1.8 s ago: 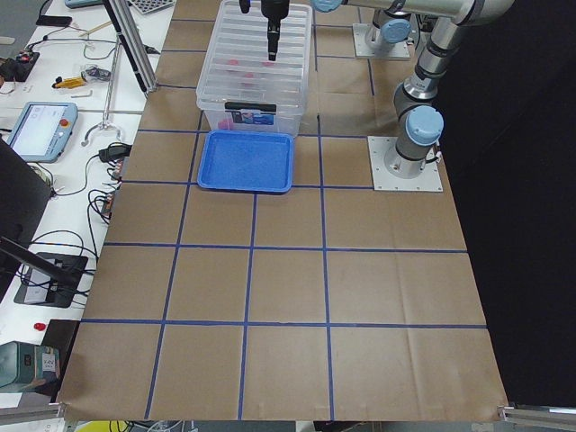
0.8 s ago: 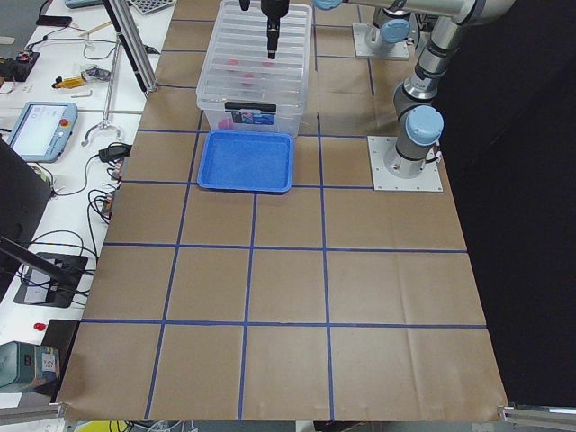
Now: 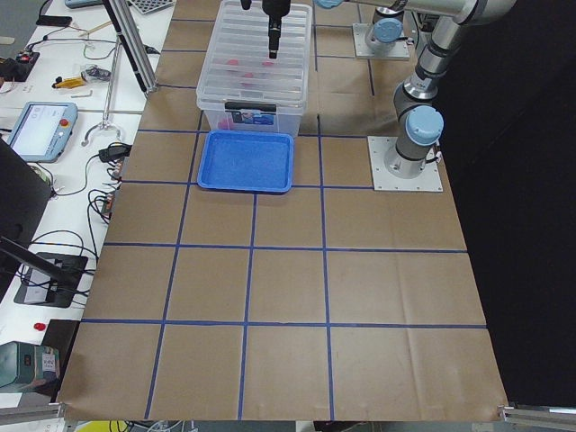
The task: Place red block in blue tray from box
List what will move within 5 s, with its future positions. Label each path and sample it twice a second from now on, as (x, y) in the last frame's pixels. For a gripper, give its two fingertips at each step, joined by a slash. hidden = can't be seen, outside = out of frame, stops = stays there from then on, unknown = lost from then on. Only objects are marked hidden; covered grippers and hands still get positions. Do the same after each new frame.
clear plastic box lid: (257, 50) (257, 50) (258, 46) (258, 43) (258, 38) (259, 32) (260, 25) (261, 19) (262, 15) (262, 10) (263, 7)
robot's left gripper: (273, 59)/(274, 41) (273, 61)/(274, 43) (273, 62)/(274, 44) (273, 61)/(274, 44) (273, 62)/(275, 44) (274, 62)/(275, 44) (274, 61)/(275, 44) (274, 62)/(275, 44) (272, 64)/(279, 47) (266, 66)/(286, 54) (264, 69)/(290, 63)
robot's right gripper: outside (271, 6)/outside (272, 8)/outside (273, 6)/outside (274, 1)/outside outside outside outside outside outside outside

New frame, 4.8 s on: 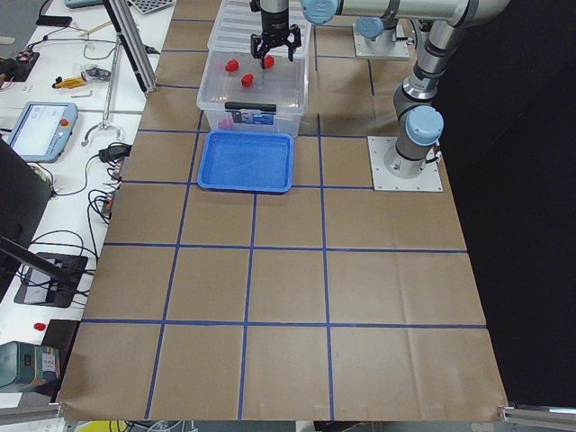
robot's left gripper: (265, 68)/(290, 61) (262, 71)/(288, 67) (256, 69)/(281, 66) (247, 80)/(270, 78) (246, 97)/(268, 95) (247, 109)/(268, 108) (247, 116)/(268, 114) (252, 117)/(262, 117) (251, 102)/(259, 102) (252, 78)/(261, 78) (247, 88)/(257, 87)

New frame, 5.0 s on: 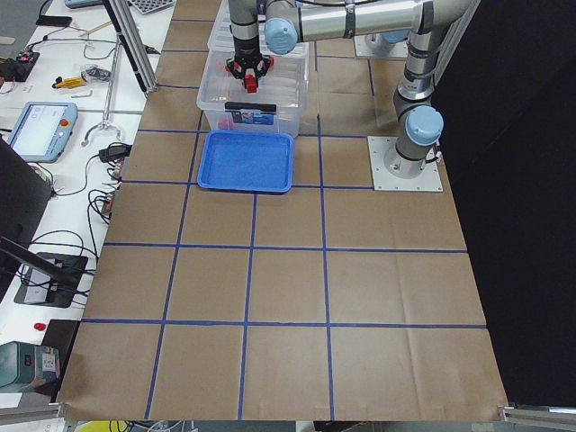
clear plastic box lid: (263, 7) (263, 7) (263, 7) (263, 7) (263, 7) (263, 7) (263, 7) (263, 7) (262, 11) (261, 15) (260, 19)
red block: (250, 84) (247, 107) (243, 131) (244, 151) (247, 164) stops
robot's left gripper: (247, 88)/(257, 87) (243, 118)/(253, 117) (240, 138)/(249, 137) (242, 158)/(251, 157) (244, 165)/(253, 165) (236, 160)/(258, 157) (242, 133)/(267, 129) (253, 97)/(281, 93) (260, 86)/(286, 77) (268, 77)/(285, 61) (275, 70)/(282, 53)

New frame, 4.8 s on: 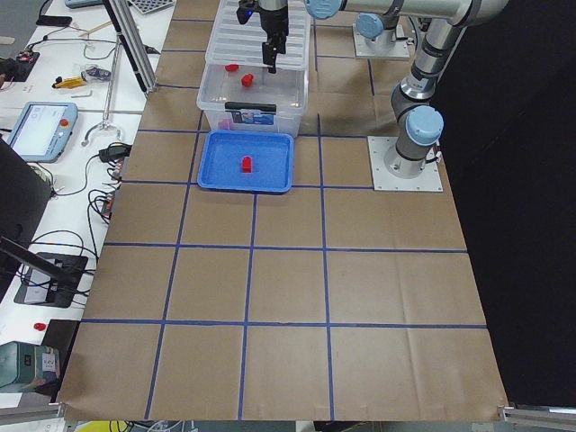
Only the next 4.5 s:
clear plastic box lid: (260, 18) (260, 22) (259, 27) (258, 32) (257, 38) (257, 42) (257, 47) stops
robot's left gripper: (273, 73)/(282, 55) (275, 67)/(279, 49) (273, 66)/(275, 48) (273, 64)/(276, 47) (273, 63)/(276, 46) stops
robot's right gripper: outside outside outside outside outside (281, 1)/outside (281, 5)/outside outside outside outside

